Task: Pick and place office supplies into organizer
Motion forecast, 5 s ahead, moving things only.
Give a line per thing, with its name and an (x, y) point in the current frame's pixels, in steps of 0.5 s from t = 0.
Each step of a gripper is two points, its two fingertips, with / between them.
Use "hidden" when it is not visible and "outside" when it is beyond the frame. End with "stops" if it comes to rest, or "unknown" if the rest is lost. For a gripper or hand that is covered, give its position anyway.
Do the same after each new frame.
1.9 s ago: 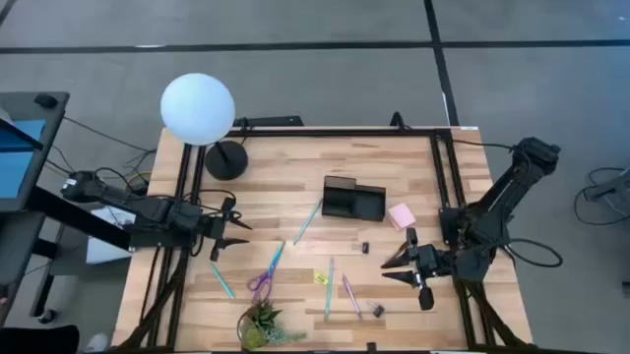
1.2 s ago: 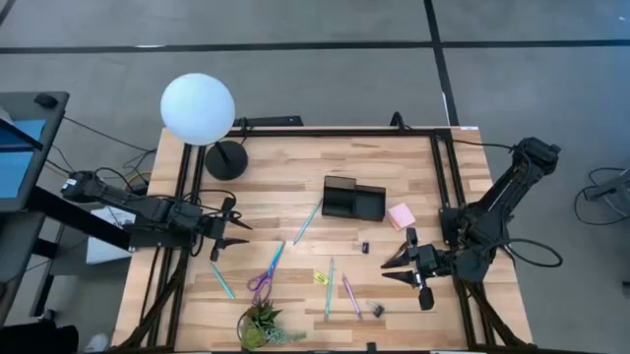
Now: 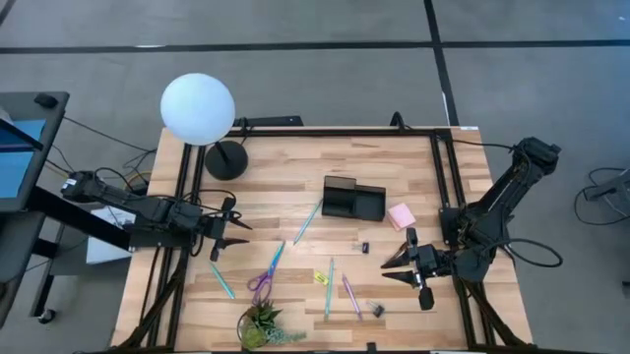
robot's left gripper: (252, 230)/(249, 241) (252, 230)/(249, 241) (252, 230)/(249, 241) (252, 230)/(249, 241) (252, 230)/(249, 241) (252, 230)/(249, 241) (252, 230)/(249, 241) (254, 227)/(251, 238) (255, 209)/(255, 219) (283, 205)/(287, 215) (299, 220)/(305, 228)
robot's right gripper: (382, 274)/(381, 268) (382, 274)/(381, 268) (382, 274)/(381, 268) (382, 274)/(381, 268) (382, 274)/(381, 268) (382, 274)/(381, 268) (381, 273)/(380, 267) (374, 252)/(373, 246) (362, 225)/(363, 220) (357, 209)/(358, 204) (357, 211)/(358, 207)

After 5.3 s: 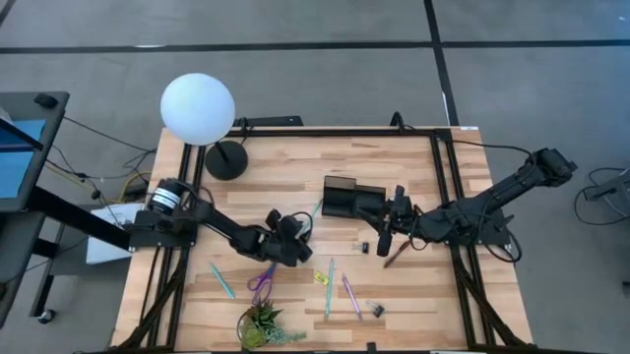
black desk organizer: (353, 200) (353, 200) (365, 205) stops
light teal pencil: (308, 221) (308, 221) (310, 220) (312, 214) (305, 196) hidden hidden hidden hidden (343, 191) (343, 191)
robot's left gripper: (302, 222)/(309, 229) (300, 226)/(307, 232) (303, 228)/(303, 228) (303, 217)/(303, 217) (299, 191)/(299, 192) (319, 195)/(319, 195) (326, 185)/(326, 185) (334, 186)/(331, 190) (337, 174)/(335, 182) (290, 161)/(293, 171) (257, 169)/(261, 178)
robot's right gripper: (357, 212)/(358, 208) (357, 212)/(359, 208) (357, 213)/(359, 208) (355, 222)/(357, 217) (361, 227)/(364, 224) (363, 243)/(365, 240) (353, 257)/(356, 253) (344, 264)/(347, 261) (350, 263)/(353, 259) (364, 258)/(367, 253) (383, 269)/(384, 265)

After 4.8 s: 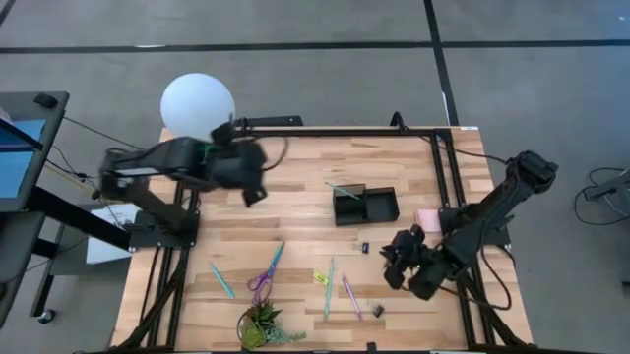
dark brown pen: hidden hidden hidden hidden hidden (367, 215) (362, 185) (349, 184) (346, 195) (349, 200) (350, 203)
robot's left gripper: (255, 154)/(260, 163) (262, 185)/(265, 193) (253, 184)/(256, 192) (253, 185)/(256, 194) (252, 186)/(256, 194) (253, 186)/(256, 194) (254, 186)/(258, 194) (253, 186)/(256, 194) (252, 187)/(256, 195) stops
robot's right gripper: (380, 254)/(382, 250) (385, 273)/(386, 269) (385, 273)/(385, 263) (396, 267)/(393, 256) (391, 269)/(390, 265) (351, 250)/(352, 248) (361, 169)/(364, 168) (342, 179)/(344, 178) (336, 189)/(341, 184) (326, 207)/(333, 198) (336, 291)/(338, 284)

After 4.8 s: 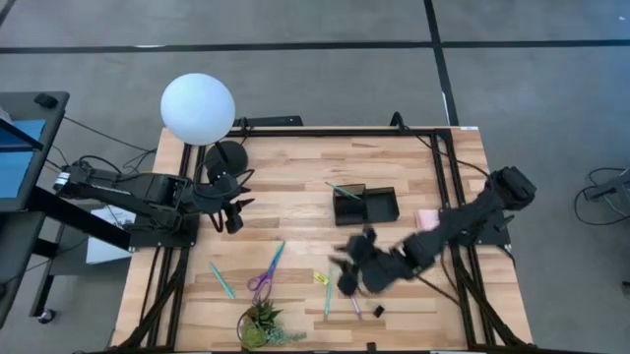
purple pen: (351, 296) (351, 296) (351, 296) (351, 296) (353, 296) (358, 295) (356, 284) (352, 273) stops
robot's right gripper: (328, 261)/(332, 253) (339, 313)/(341, 305) (346, 321)/(349, 316) (353, 310)/(355, 306) (351, 321)/(353, 317) (359, 315)/(362, 311) (367, 283)/(370, 279) (363, 269)/(365, 265) (359, 254)/(359, 249) (359, 259)/(358, 254) (354, 276)/(352, 271)

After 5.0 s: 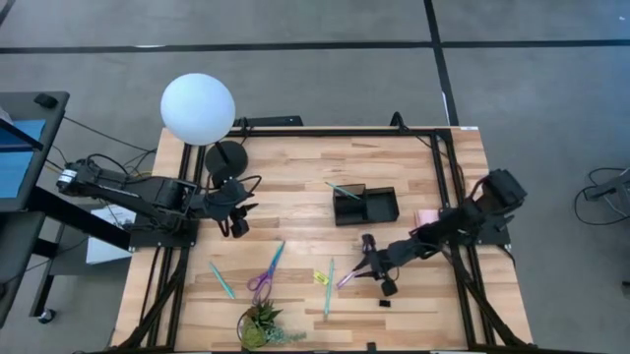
purple pen: (352, 273) (354, 270) (353, 270) (348, 261) (344, 252) (340, 232) (338, 187) (334, 181) (334, 185) (337, 190) (338, 194)
robot's left gripper: (254, 196)/(257, 204) (254, 196)/(257, 204) (253, 196)/(256, 204) (252, 196)/(255, 204) (252, 196)/(255, 204) (252, 196)/(255, 204) (252, 196)/(255, 204) (265, 196)/(268, 204) (314, 191)/(316, 201) (325, 188)/(326, 198) (325, 181)/(326, 191)
robot's right gripper: (354, 276)/(352, 271) (352, 274)/(351, 269) (350, 278)/(349, 274) (347, 274)/(346, 270) (333, 267)/(333, 265) (328, 226)/(329, 224) (334, 176)/(336, 175) (328, 179)/(329, 177) (331, 189)/(333, 187) stops

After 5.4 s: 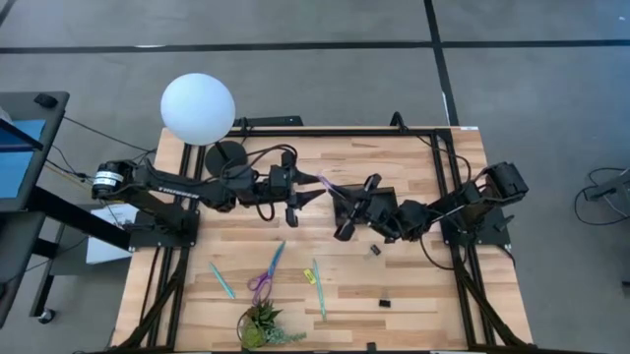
purple pen: (334, 190) (334, 189) (330, 187) (333, 189) (335, 189) (336, 190) (336, 189) (337, 185) (344, 190) (351, 195) (348, 195)
robot's left gripper: (324, 179)/(326, 189) (323, 174)/(324, 186) (337, 174)/(338, 187) (341, 175)/(342, 188) (340, 176)/(340, 186) (340, 180)/(340, 183) (340, 177)/(340, 179) (340, 176)/(340, 178) (350, 183)/(350, 184) (353, 186)/(354, 190) (352, 172)/(354, 181)
robot's right gripper: (329, 188)/(330, 186) (329, 186)/(330, 185) (323, 185)/(324, 183) (327, 186)/(329, 184) (330, 186)/(332, 184) (331, 185)/(332, 183) (333, 189)/(337, 184) (347, 215)/(350, 210) (354, 244)/(357, 238) stops

